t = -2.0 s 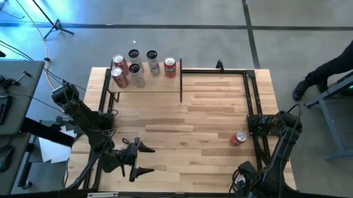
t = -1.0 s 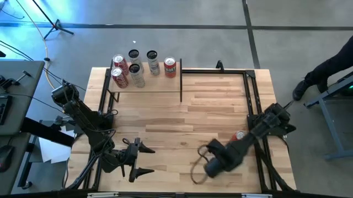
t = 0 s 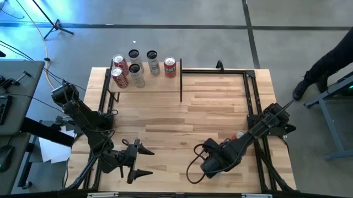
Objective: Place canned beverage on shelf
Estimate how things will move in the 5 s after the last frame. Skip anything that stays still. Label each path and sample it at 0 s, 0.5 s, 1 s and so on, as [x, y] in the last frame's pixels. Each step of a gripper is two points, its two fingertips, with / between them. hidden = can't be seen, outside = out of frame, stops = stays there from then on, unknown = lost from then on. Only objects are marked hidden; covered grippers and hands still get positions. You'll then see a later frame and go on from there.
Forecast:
robot's right gripper: [210, 160]/[217, 153] [210, 159]/[217, 152] [199, 140]/[205, 132] [182, 126]/[187, 117] [175, 117]/[178, 108] [172, 116]/[174, 106] [172, 117]/[174, 108] [173, 115]/[175, 106] [173, 115]/[175, 107] [173, 114]/[176, 102] [175, 119]/[179, 108]

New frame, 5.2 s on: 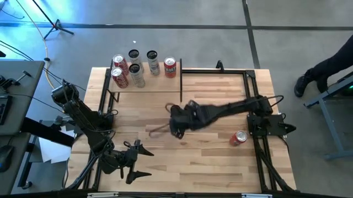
silver can with black top: hidden hidden [175, 114] [175, 113] [174, 112] [172, 111] [170, 113] [164, 113] [158, 105] [155, 98] [154, 92]
robot's right gripper: [175, 123]/[182, 112] [176, 124]/[187, 118] [173, 129]/[183, 122] [170, 125]/[180, 119] [168, 117]/[178, 114] [166, 113]/[176, 110] [167, 114]/[174, 111] [160, 115]/[168, 112] [153, 106]/[162, 103] [152, 98]/[160, 96] [149, 92]/[158, 90]

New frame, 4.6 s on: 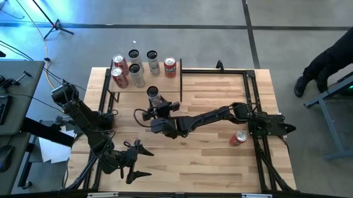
silver can with black top: [155, 97] [154, 91] [154, 84] [153, 78] stops
robot's right gripper: [151, 98]/[160, 95] [149, 90]/[158, 88] [149, 82]/[157, 80] [149, 79]/[157, 77] [147, 79]/[156, 76] [147, 78]/[157, 75] [147, 78]/[160, 74] [147, 81]/[161, 77] [147, 94]/[162, 89] [163, 137]/[177, 128] [192, 151]/[207, 149]

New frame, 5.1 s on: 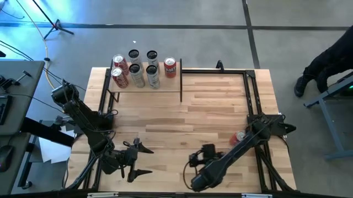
red soda can: [238, 138] hidden hidden [238, 138] [236, 137] [221, 135] [207, 132] [197, 127] [190, 122] [184, 117] [181, 115]
robot's right gripper: [197, 153]/[213, 152] [222, 147]/[239, 149] [235, 138]/[251, 139] [232, 137]/[247, 138] [233, 136]/[243, 137] [223, 137]/[232, 143] [207, 133]/[216, 138] [184, 127]/[194, 130] [175, 119]/[185, 121] [177, 113]/[187, 115] [177, 112]/[187, 112]

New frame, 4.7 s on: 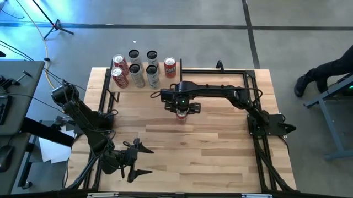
red soda can: [181, 115] [181, 115] [181, 115] [181, 115] [181, 115] [181, 115] [181, 115] [181, 115] [176, 115] [172, 103] [169, 92]
robot's right gripper: [178, 112]/[188, 113] [176, 112]/[189, 112] [176, 122]/[190, 121] [175, 132]/[190, 129] [176, 129]/[189, 124] [174, 121]/[188, 117] [174, 114]/[187, 111] [174, 114]/[183, 113] [170, 115]/[180, 114] [166, 102]/[177, 100] [165, 91]/[176, 90]

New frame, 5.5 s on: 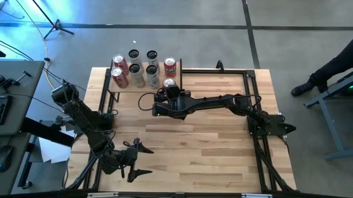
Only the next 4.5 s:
red soda can: [169, 87] [168, 81] stops
robot's right gripper: [164, 87]/[175, 86] [163, 81]/[174, 81] [163, 78]/[174, 77] [163, 78]/[174, 77] [162, 81]/[177, 80] [163, 91]/[177, 89] [172, 124]/[186, 119] [188, 139]/[200, 132] [199, 126]/[210, 118] [201, 115]/[212, 109]

